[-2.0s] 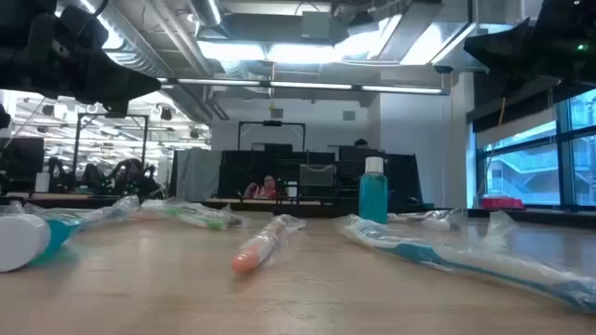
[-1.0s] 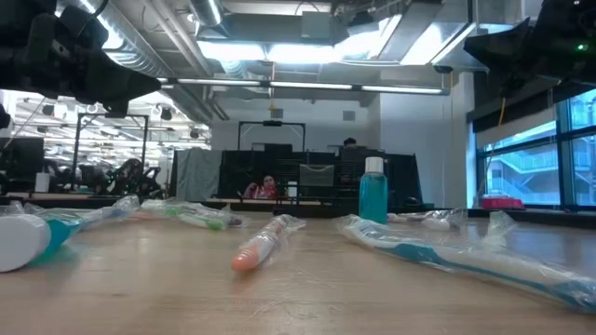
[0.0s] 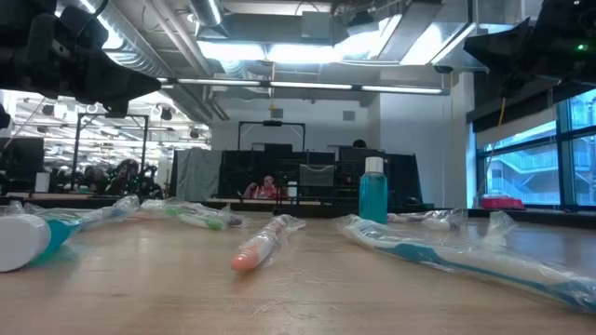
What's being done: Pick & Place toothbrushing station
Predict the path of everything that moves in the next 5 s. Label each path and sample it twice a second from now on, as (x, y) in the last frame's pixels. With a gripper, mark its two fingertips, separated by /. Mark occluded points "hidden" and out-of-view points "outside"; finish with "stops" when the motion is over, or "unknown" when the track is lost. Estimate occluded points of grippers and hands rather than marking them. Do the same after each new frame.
robot's left gripper: (160, 88)/(159, 87) (160, 88)/(159, 87) (160, 88)/(159, 87) (160, 88)/(159, 87) (160, 88)/(159, 87) (160, 88)/(159, 87) (160, 88)/(159, 87) (162, 75)/(161, 75) (164, 60)/(163, 59) stops
robot's right gripper: (464, 41)/(464, 45) (464, 41)/(464, 45) (464, 41)/(464, 45) (464, 41)/(464, 45) (465, 41)/(464, 45) (464, 41)/(464, 45) (464, 41)/(464, 45) (470, 28)/(469, 32) (467, 27)/(465, 31) outside/(457, 9) (421, 34)/(417, 45)

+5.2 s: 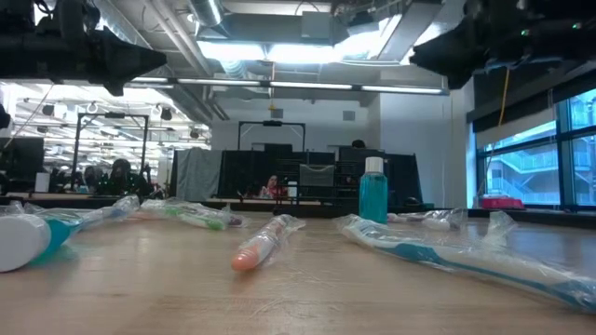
blue mouthwash bottle with white cap: (373, 192) (373, 192) (373, 192) (373, 192) (373, 192) (373, 192) (373, 192) (373, 192) (372, 192) (359, 179) (326, 127)
robot's right gripper: (411, 54)/(407, 63) (406, 88)/(400, 96) (396, 119)/(391, 122) (369, 135)/(365, 137) (371, 145)/(369, 145) (376, 152)/(375, 153) (371, 163)/(370, 163) (371, 164)/(371, 164) (371, 165)/(371, 165) (357, 147)/(358, 149) (328, 96)/(332, 99)

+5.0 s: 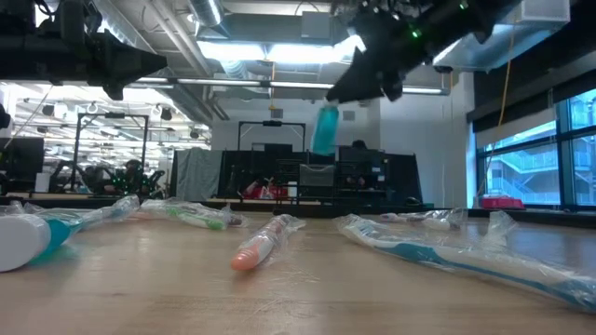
blue mouthwash bottle with white cap: (326, 127) (325, 115) (323, 113) (321, 125) (320, 138) (320, 150) (323, 161) (327, 173) (326, 175) (325, 176) (322, 179)
robot's right gripper: (328, 96)/(332, 99) (325, 76)/(331, 79) (328, 104)/(335, 107) (323, 97)/(330, 100) (315, 117)/(323, 119) (322, 126)/(330, 128) (326, 139)/(335, 140) (323, 152)/(332, 153) (321, 155)/(330, 156) stops

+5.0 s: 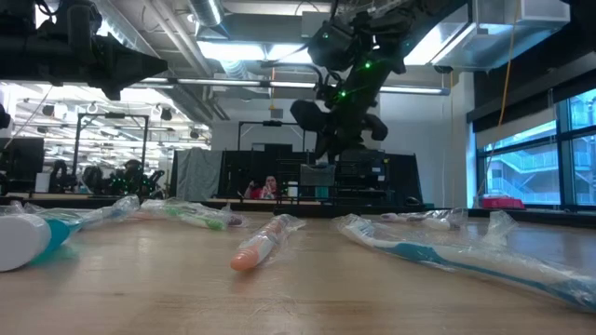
robot's left gripper: (168, 68)/(168, 67) (168, 68)/(168, 67) (168, 68)/(168, 67) (168, 68)/(168, 67) (168, 68)/(168, 67) (168, 68)/(168, 67) (168, 68)/(168, 67) (168, 68)/(168, 67) (169, 68)/(168, 66) (169, 71)/(168, 64) (168, 61)/(167, 52)
robot's right gripper: (319, 157)/(327, 158) (320, 160)/(329, 161) (320, 162)/(329, 162) (320, 162)/(328, 163) (321, 162)/(329, 162) (318, 162)/(331, 162) (314, 153)/(326, 153) (315, 139)/(326, 138) (335, 126)/(344, 124) (370, 98)/(378, 95) (412, 105)/(422, 102)

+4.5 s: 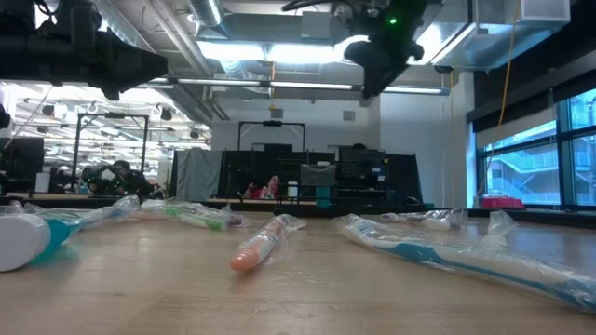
robot's left gripper: (169, 71)/(168, 64) (168, 61)/(167, 52) (161, 41)/(150, 29) (175, 48)/(163, 35) (200, 35)/(184, 25) (197, 38)/(170, 24) (165, 60)/(121, 45) (131, 92)/(58, 64) (51, 195)/outside (35, 266)/outside (32, 259)/outside
robot's right gripper: (370, 98)/(378, 95) (412, 105)/(422, 102) (421, 123)/(430, 123) (388, 116)/(393, 122) (382, 110)/(387, 117) (382, 111)/(387, 118) (382, 111)/(387, 118) (380, 116)/(387, 124) (377, 130)/(385, 139) stops

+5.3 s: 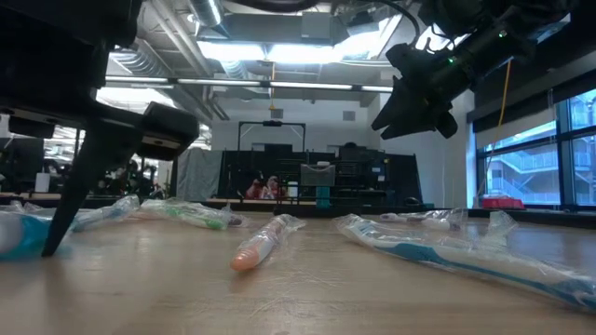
blue mouthwash bottle with white cap: (22, 235) (26, 236) (13, 234) (52, 231) (183, 95) (268, 61) (288, 62) (296, 82) (309, 107) (312, 130) (313, 140)
robot's left gripper: (47, 259)/outside (53, 244)/outside (29, 243)/outside (77, 231)/(31, 237) (221, 72)/(201, 72) (295, 29)/(289, 29) (301, 31)/(301, 29) (303, 49)/(304, 47) (314, 89)/(315, 85) (316, 115)/(318, 111) (319, 122)/(321, 119)
robot's right gripper: (374, 128)/(382, 137) (374, 128)/(382, 137) (374, 128)/(382, 137) (374, 125)/(382, 134) (376, 121)/(382, 131) (375, 121)/(382, 130) (375, 120)/(382, 130) (373, 117)/(380, 128) stops

